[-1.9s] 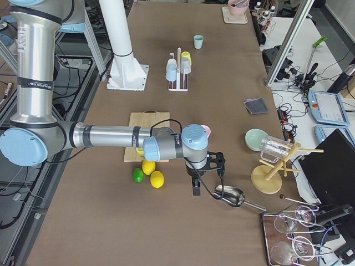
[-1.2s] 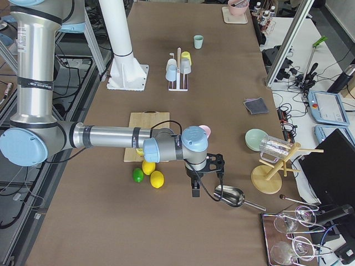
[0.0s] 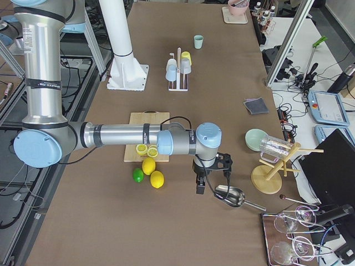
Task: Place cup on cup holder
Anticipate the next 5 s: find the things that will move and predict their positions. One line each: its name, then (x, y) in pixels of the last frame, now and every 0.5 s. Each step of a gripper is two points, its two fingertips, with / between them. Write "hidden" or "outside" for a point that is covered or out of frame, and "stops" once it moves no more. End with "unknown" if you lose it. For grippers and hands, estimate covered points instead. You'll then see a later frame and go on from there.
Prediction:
robot's left gripper: outside (216, 1)/(212, 5) (219, 12)/(213, 17) (214, 30)/(205, 36) (208, 39)/(197, 44) (205, 37)/(195, 41) (208, 36)/(197, 40) (213, 36)/(202, 39) (217, 37)/(206, 40) (211, 39)/(201, 40) (208, 40)/(197, 41)
robot's right gripper: (200, 172)/(199, 191) (207, 155)/(209, 171) (213, 140)/(218, 155) (218, 129)/(225, 143) (214, 121)/(221, 133) (216, 115)/(224, 125) (216, 115)/(225, 125) (212, 116)/(222, 126) (208, 119)/(219, 128) (206, 122)/(217, 131) (203, 124)/(214, 132)

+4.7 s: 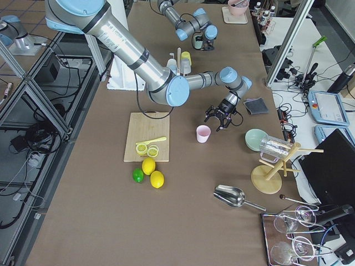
robot's left gripper: (210, 39)/(199, 40) (207, 41)/(197, 41) (203, 44)/(193, 44) (200, 45)/(190, 45) (200, 44)/(190, 44) (202, 43)/(192, 42) stops
robot's right gripper: (205, 123)/(216, 131) (203, 124)/(213, 133) (201, 126)/(212, 134) (201, 126)/(212, 135) (201, 126)/(212, 135) (200, 126)/(211, 135) (198, 127)/(209, 136) (197, 129)/(208, 137) (196, 129)/(207, 138) stops

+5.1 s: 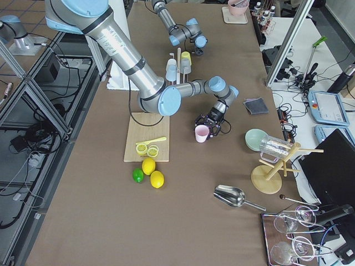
pink cup: (201, 134) (201, 133) (201, 133) (204, 130) (210, 123) (216, 117) (221, 111) (224, 103) (227, 89) (221, 76) (213, 67)
mint green cup: hidden hidden hidden hidden hidden hidden (222, 9) (223, 6) (218, 4) (204, 10) (193, 15)
robot's left gripper: (201, 41)/(194, 41) (206, 36)/(198, 36) (210, 28)/(202, 29) (215, 15)/(207, 18) (218, 10)/(211, 15) (220, 11)/(214, 18) (226, 9)/(221, 16) (229, 7)/(223, 13) (226, 3)/(219, 9) (210, 8)/(201, 13) (197, 17)/(188, 20)
robot's right gripper: (194, 131)/(206, 140) (194, 132)/(205, 140) (194, 133)/(204, 140) (196, 133)/(205, 139) (201, 128)/(210, 134) (212, 119)/(220, 125) (221, 108)/(228, 115) (224, 97)/(232, 104) (223, 83)/(231, 89) (219, 73)/(227, 79) (210, 65)/(218, 71)

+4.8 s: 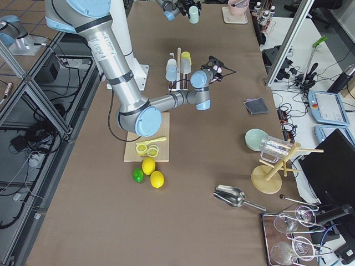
pink cup: (215, 69) (209, 65) (203, 61) (199, 61) (196, 61) (193, 61) (189, 60) (188, 64) (187, 67) (187, 70) (186, 73)
mint green cup: (194, 15) (191, 14) (188, 15) (177, 27) (174, 33) (172, 38) (170, 44) (170, 45) stops
robot's left gripper: (200, 15)/(191, 18) (194, 17)/(185, 19) (194, 15)/(185, 17) (182, 28)/(173, 29) (177, 41)/(167, 42) (176, 44)/(167, 45) (176, 46)/(166, 47) (176, 46)/(167, 48) stops
robot's right gripper: (213, 68)/(221, 74) (207, 60)/(216, 65) (202, 58)/(210, 63) (198, 57)/(206, 62) (192, 55)/(201, 59) (188, 55)/(197, 59) (187, 56)/(196, 61) (187, 57)/(196, 61) (185, 57)/(197, 63) (187, 59)/(198, 65) (190, 76)/(202, 83)

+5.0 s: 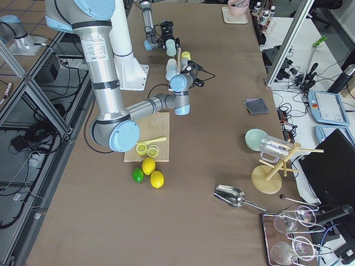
mint green cup: (171, 48) (171, 52) (171, 57) stops
robot's left gripper: (176, 49)/(167, 50) (178, 47)/(165, 49) (178, 47)/(165, 49) (184, 41)/(171, 44) (191, 34)/(179, 38) (200, 35)/(189, 39) (205, 37)/(195, 43) (204, 38)/(195, 44) (198, 38)/(192, 45) (198, 31)/(196, 38) (200, 10)/(201, 17)
robot's right gripper: (190, 74)/(202, 81) (199, 101)/(208, 113) (209, 128)/(210, 143) (202, 145)/(197, 160) (191, 161)/(185, 179) (181, 175)/(175, 196) (177, 179)/(172, 200) (177, 181)/(170, 202) (179, 180)/(173, 201) (182, 175)/(178, 196) (182, 173)/(178, 194)

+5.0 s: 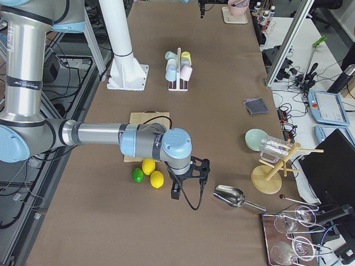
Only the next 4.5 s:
robot's left gripper: (200, 12)/(201, 19) outside/(196, 0) outside outside stops
robot's right gripper: (182, 173)/(178, 194) (182, 173)/(177, 194) (181, 174)/(177, 195) (180, 176)/(175, 197) (179, 178)/(174, 199) stops

